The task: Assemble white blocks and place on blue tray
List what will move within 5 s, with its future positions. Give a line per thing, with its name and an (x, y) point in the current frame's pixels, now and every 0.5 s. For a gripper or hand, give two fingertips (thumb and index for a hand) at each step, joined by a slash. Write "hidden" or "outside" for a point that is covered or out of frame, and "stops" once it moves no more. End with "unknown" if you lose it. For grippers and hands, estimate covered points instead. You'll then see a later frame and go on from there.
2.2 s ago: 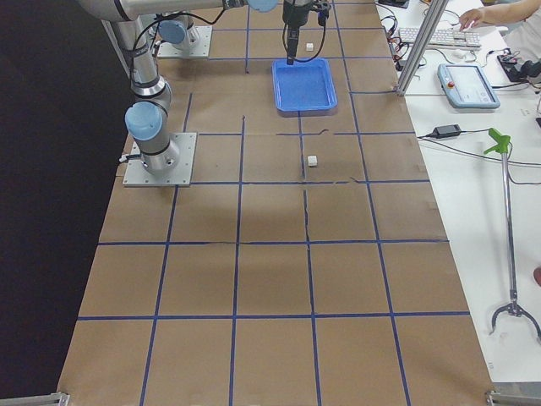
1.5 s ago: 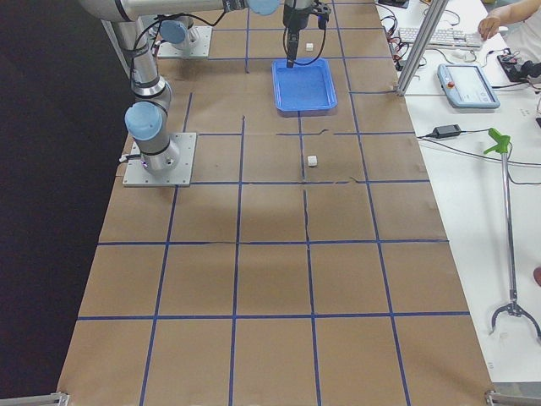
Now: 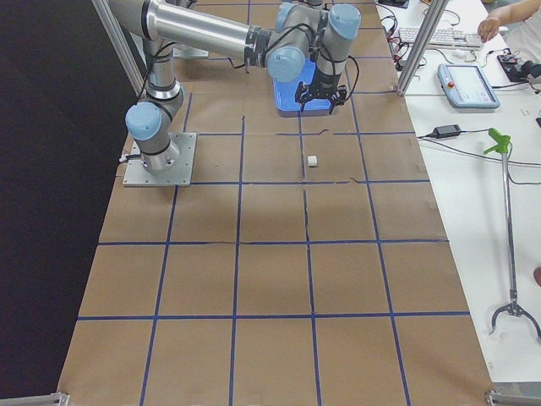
white block: (312, 161) (312, 161) (312, 161) hidden hidden hidden hidden hidden (320, 129) (316, 108) hidden
white block: hidden hidden (315, 53) (311, 61) (305, 72) (301, 81) (301, 82) hidden hidden hidden hidden
robot's left gripper: (310, 42)/(311, 52) (311, 47)/(311, 51) (315, 49)/(313, 53) (315, 64)/(309, 67) (307, 80)/(300, 81) (306, 84)/(298, 85) (311, 76)/(293, 78) (302, 45)/(282, 46) (295, 13)/(275, 17) outside/(286, 3) outside
robot's right gripper: (302, 109)/(328, 111) (304, 130)/(328, 128) (303, 148)/(326, 145) (302, 161)/(323, 158) (303, 161)/(324, 159) (306, 162)/(319, 160) (310, 161)/(318, 160) (314, 156)/(322, 155) (316, 130)/(325, 129) (310, 95)/(318, 95) (305, 80)/(313, 81)

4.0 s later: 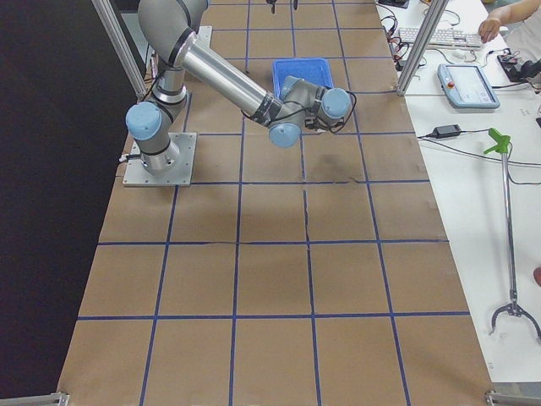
white block: (320, 129) (316, 107) hidden hidden hidden hidden hidden hidden hidden hidden hidden
human hand: (489, 38)/(484, 42) (491, 37)/(485, 42) (493, 37)/(487, 41) (495, 36)/(488, 40) (496, 36)/(490, 39) (496, 37)/(490, 41) (495, 40)/(489, 43) (494, 42)/(488, 46) (496, 38)/(490, 42) (499, 34)/(492, 38) (501, 33)/(494, 37)
robot's left gripper: (294, 12)/(274, 15) outside/(287, 3) outside outside stops
robot's right gripper: (316, 127)/(325, 127) (309, 92)/(318, 92) (305, 80)/(313, 81) (303, 88)/(310, 88) (299, 89)/(306, 89) stops

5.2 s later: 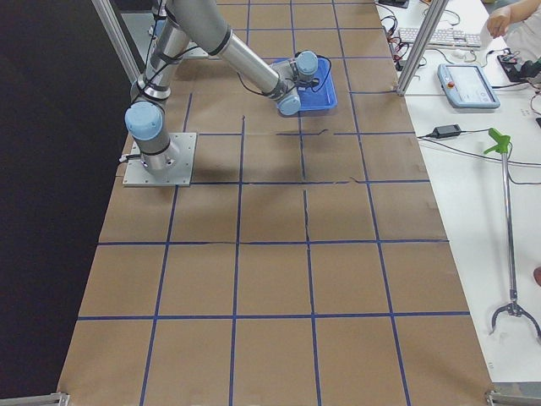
human hand: (502, 33)/(495, 37) (499, 37)/(492, 41) (496, 41)/(489, 45) (496, 42)/(489, 46) (496, 42)/(489, 45) (496, 41)/(489, 45) (496, 41)/(489, 45) (496, 41)/(489, 45) (467, 8)/(458, 7) (462, 7)/(454, 8) (460, 9)/(451, 12)
robot's right gripper: (298, 87)/(305, 87) (298, 88)/(305, 88) (297, 88)/(305, 88) (296, 87)/(307, 88) (295, 87)/(307, 88) (295, 87)/(306, 88) (294, 86)/(307, 87) (294, 79)/(313, 81) (298, 74)/(318, 79) (304, 75)/(324, 85) (304, 72)/(316, 88)

